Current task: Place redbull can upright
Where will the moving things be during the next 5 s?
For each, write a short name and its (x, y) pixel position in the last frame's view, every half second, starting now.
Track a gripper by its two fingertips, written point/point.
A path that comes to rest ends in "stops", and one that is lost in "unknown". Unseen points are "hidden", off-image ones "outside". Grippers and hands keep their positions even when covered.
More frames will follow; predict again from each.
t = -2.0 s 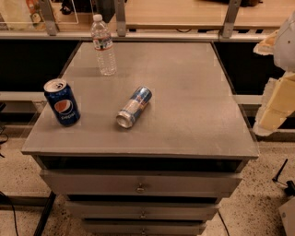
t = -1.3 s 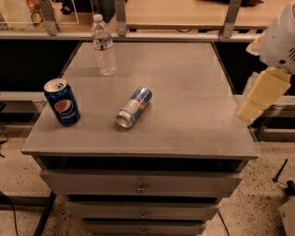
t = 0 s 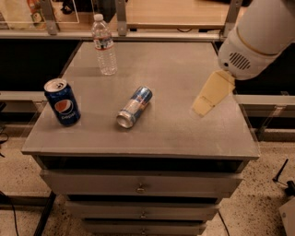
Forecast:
robot gripper with yellow fingers: (196, 116)/(233, 61) (170, 116)/(218, 76) (157, 116)/(210, 83) (140, 109)/(196, 86) (124, 102)/(183, 88) (124, 101)/(184, 90) (122, 99)/(183, 92) (119, 103)/(179, 95) (116, 106)/(177, 95) (115, 104)/(177, 95) (117, 102)/(177, 94)

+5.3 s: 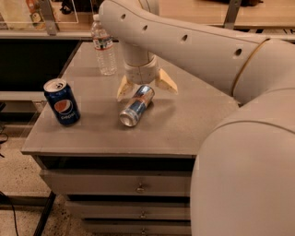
blue and silver Red Bull can: (137, 106) (139, 106) (138, 106) (139, 106) (139, 106) (139, 106) (141, 106) (145, 106) (147, 103) (147, 97) (151, 86)
robot gripper with yellow fingers: (118, 100)/(177, 93) (119, 97)/(178, 94) (121, 94)/(181, 94) (123, 95)/(182, 96) (124, 97)/(177, 98) (126, 100)/(168, 102) (134, 100)/(158, 102) (136, 101)/(158, 102) (137, 99)/(159, 99) (138, 93)/(159, 92) (139, 83)/(161, 79)

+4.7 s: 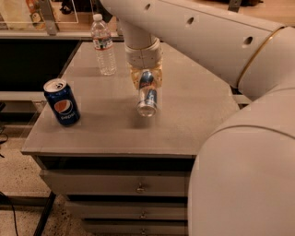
blue and silver Red Bull can: (147, 93) (151, 86) (159, 87) (169, 87) (176, 84) (182, 83) (190, 85) (191, 86) (189, 83) (187, 80) (189, 81)
robot gripper with yellow fingers: (137, 89)/(159, 87) (139, 83)/(161, 79) (146, 83)/(168, 78) (155, 80)/(176, 75) (159, 76)/(179, 70) (165, 74)/(182, 67) (172, 76)/(186, 66) (173, 76)/(186, 66) (174, 71)/(183, 63) (175, 67)/(181, 60) (178, 67)/(183, 60)

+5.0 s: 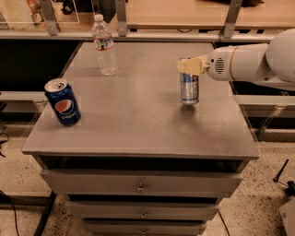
blue and silver Red Bull can: (189, 81) (188, 77) (187, 73) (187, 70) (189, 71) (189, 70) (188, 59) (187, 64) (185, 66) (183, 68) (182, 69)
robot gripper with yellow fingers: (178, 67)/(183, 60) (178, 63)/(184, 56) (178, 60)/(185, 52) (178, 57)/(186, 49) (180, 58)/(189, 49) (181, 59)/(190, 48) (179, 48)/(190, 35) (178, 55)/(189, 40) (177, 59)/(188, 42) (175, 62)/(187, 44) (175, 66)/(186, 46)

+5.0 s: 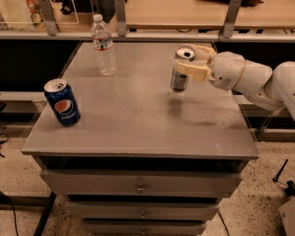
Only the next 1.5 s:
blue and silver Red Bull can: (182, 69) (186, 71) (189, 76) (193, 83)
robot gripper with yellow fingers: (175, 66)/(186, 46) (178, 69)/(187, 48) (182, 73)/(189, 53) (185, 89)/(197, 49)

